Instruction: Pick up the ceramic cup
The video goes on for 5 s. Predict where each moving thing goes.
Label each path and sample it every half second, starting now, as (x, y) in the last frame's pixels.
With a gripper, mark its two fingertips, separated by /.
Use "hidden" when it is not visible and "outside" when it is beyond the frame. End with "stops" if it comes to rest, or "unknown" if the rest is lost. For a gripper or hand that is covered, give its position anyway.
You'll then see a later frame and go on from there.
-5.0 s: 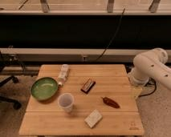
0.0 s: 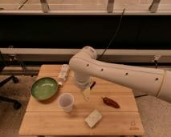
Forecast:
translucent white cup: (66, 103) (66, 103) (66, 103) (66, 103) (66, 103) (66, 103) (67, 103) (68, 105) (69, 103) (73, 99) (75, 96)
robot's right gripper: (85, 101)/(71, 85) (81, 103)/(67, 88) (80, 105)/(67, 91) (79, 109)/(65, 94) (77, 116)/(62, 102) (78, 121)/(63, 106) (76, 119)/(66, 109) (72, 114)/(70, 112) (74, 110)/(73, 109) (77, 106)/(76, 105) (79, 103)/(78, 102)

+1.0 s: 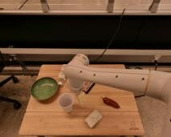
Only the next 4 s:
translucent white cup: (66, 103) (66, 103) (66, 103) (66, 103) (67, 103) (68, 105) (69, 103) (73, 99) (75, 96)
robot's right gripper: (80, 105)/(67, 91) (79, 109)/(65, 94) (77, 116)/(62, 102) (78, 121)/(63, 106) (76, 119)/(66, 109) (72, 114)/(70, 112) (74, 110)/(73, 109) (77, 106)/(76, 105) (79, 103)/(78, 102)

